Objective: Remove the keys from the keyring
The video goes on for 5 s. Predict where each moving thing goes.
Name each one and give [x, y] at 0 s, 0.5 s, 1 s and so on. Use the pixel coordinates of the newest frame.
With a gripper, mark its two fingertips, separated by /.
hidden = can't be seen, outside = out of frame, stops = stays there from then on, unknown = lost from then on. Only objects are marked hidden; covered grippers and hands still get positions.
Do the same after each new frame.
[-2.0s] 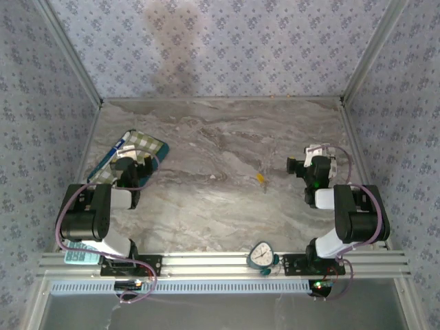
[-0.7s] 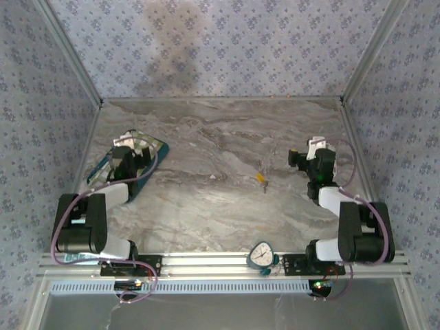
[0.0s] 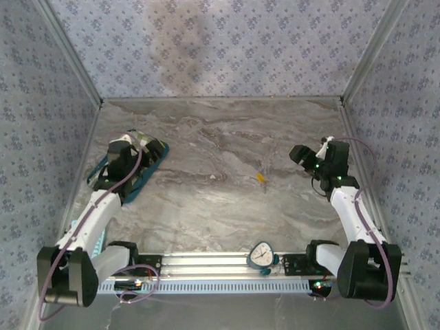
keyring with key and yellow tag: [262, 181] [262, 181] [262, 181] [262, 181] [259, 178] [250, 162] [242, 152] [238, 152] [231, 154] [226, 155] [226, 155]
robot's left gripper: [144, 156]/[159, 145] [172, 183]/[189, 178] [190, 183]/[209, 182] [192, 183]/[210, 182] [191, 182]/[210, 182] [192, 171]/[213, 171] [194, 154]/[215, 160] [200, 157]/[217, 167] [213, 154]/[234, 169] [218, 149]/[229, 156] [216, 152]/[222, 155]
robot's right gripper: [293, 151]/[306, 161] [270, 183]/[278, 186] [264, 183]/[271, 186] [262, 183]/[266, 185] [263, 180]/[263, 180] [260, 162]/[260, 162] [245, 141]/[245, 141] [240, 146]/[241, 146] [233, 147]/[233, 147] stops

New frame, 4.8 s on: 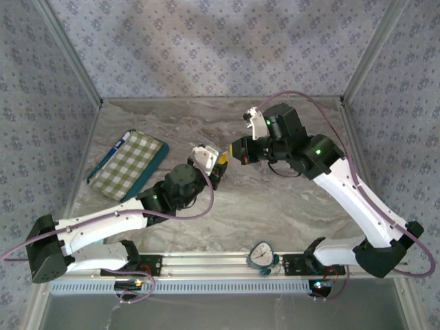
keyring with key and yellow tag: [225, 155] [226, 156] [227, 156] [225, 155] [223, 154] [222, 154] [221, 153] [219, 146] [225, 149] [232, 154] [235, 157]
robot's left gripper: [218, 152]/[225, 156] [222, 158]/[222, 158] [221, 157]/[229, 164] [224, 155]/[234, 162] [219, 151]/[225, 155] [220, 156]/[221, 156] [220, 160]/[221, 161] [212, 146]/[212, 146] [226, 157]/[226, 157] [230, 161]/[230, 161] [232, 163]/[232, 163]
robot's right gripper: [231, 149]/[231, 149] [231, 148]/[232, 148] [231, 149]/[231, 149] [230, 150]/[230, 150] [231, 150]/[231, 150] [230, 149]/[230, 149] [230, 151]/[231, 151] [250, 148]/[257, 149] [243, 161]/[250, 153] [233, 170]/[238, 156] [231, 165]/[232, 160]

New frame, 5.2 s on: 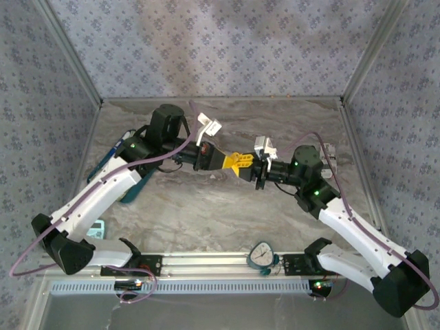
keyring with key and yellow tag: [236, 157] [226, 165] [228, 168] [225, 169] [225, 171] [224, 171] [225, 173] [225, 177] stops
robot's left gripper: [231, 162]/[231, 162] [219, 167]/[221, 169] [193, 163]/[202, 172] [206, 165]/[216, 184] [218, 163]/[226, 179] [221, 165]/[225, 172] [219, 166]/[223, 173] [207, 157]/[212, 164] [221, 166]/[222, 174] [226, 168]/[226, 175] [229, 173]/[229, 174]
robot's right gripper: [231, 165]/[232, 163] [231, 161]/[231, 161] [231, 166]/[231, 166] [227, 169]/[227, 169] [225, 172]/[225, 172] [225, 171]/[225, 171] [228, 171]/[228, 170] [227, 175]/[227, 175] [227, 178]/[227, 178] [226, 179]/[226, 179] [226, 181]/[226, 181]

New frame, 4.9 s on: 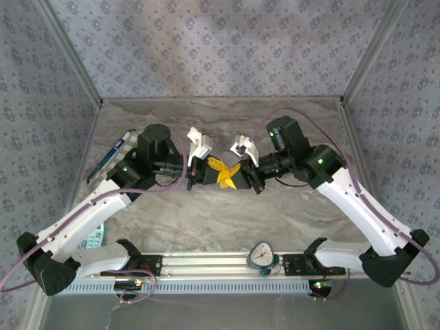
keyring with key and yellow tag: [225, 179] [223, 179] [224, 176] [224, 174] [226, 173] [228, 169] [227, 171] [227, 170] [232, 159] [233, 155] [229, 162]
robot's left gripper: [229, 172]/[229, 174] [228, 170]/[228, 171] [228, 167]/[228, 167] [227, 164]/[227, 165] [222, 162]/[224, 169] [218, 169]/[221, 178] [224, 168]/[227, 175] [226, 169]/[226, 169] [221, 162]/[221, 163] [215, 165]/[220, 174] [217, 160]/[222, 171]
robot's right gripper: [226, 181]/[226, 180] [227, 179]/[228, 175] [226, 174]/[227, 170] [225, 173]/[226, 171] [228, 171]/[228, 171] [231, 167]/[231, 167] [228, 169]/[229, 169] [229, 169]/[229, 169] [230, 162]/[230, 162] [232, 155]/[232, 155] [228, 161]/[228, 161]

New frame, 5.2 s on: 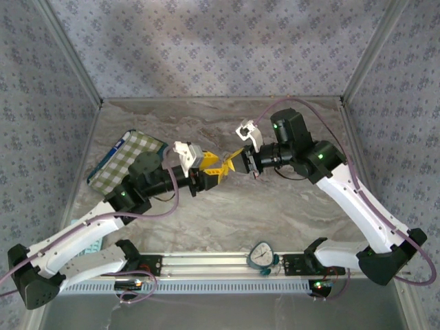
keyring with key and yellow tag: [226, 165] [228, 165] [228, 162] [232, 157] [231, 159] [227, 164] [228, 163] [229, 159] [228, 157] [226, 159] [225, 159]
robot's left gripper: [219, 159]/[224, 170] [223, 160]/[225, 165] [223, 162]/[224, 162] [218, 165]/[221, 171] [216, 161]/[222, 173] [223, 157]/[227, 166] [225, 161]/[225, 161] [222, 161]/[222, 161] [215, 163]/[220, 174] [216, 154]/[225, 173] [225, 147]/[234, 166]

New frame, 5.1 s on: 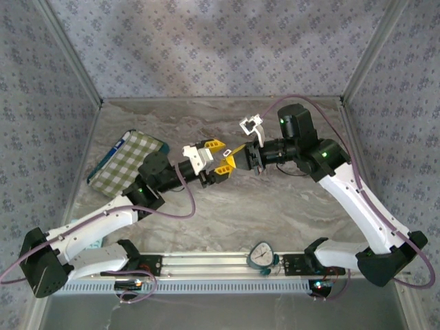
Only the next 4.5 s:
keyring with key and yellow tag: [225, 159] [225, 156] [225, 155] [228, 160] [230, 169] [227, 171] [227, 170] [226, 169] [227, 167] [228, 165]
robot's left gripper: [226, 146]/[234, 164] [230, 152]/[233, 160] [228, 147]/[233, 158] [228, 147]/[234, 161] [213, 166]/[221, 180] [219, 158]/[228, 173] [223, 156]/[232, 171] [226, 158]/[232, 168] [228, 158]/[230, 163] [231, 160]/[232, 161]
robot's right gripper: [227, 160]/[227, 160] [226, 157]/[226, 157] [226, 155]/[226, 155] [229, 157]/[229, 157] [232, 167]/[232, 167] [228, 170]/[228, 170] [228, 171]/[228, 171] [228, 170]/[228, 170] [227, 169]/[228, 169] [230, 166]/[230, 166]

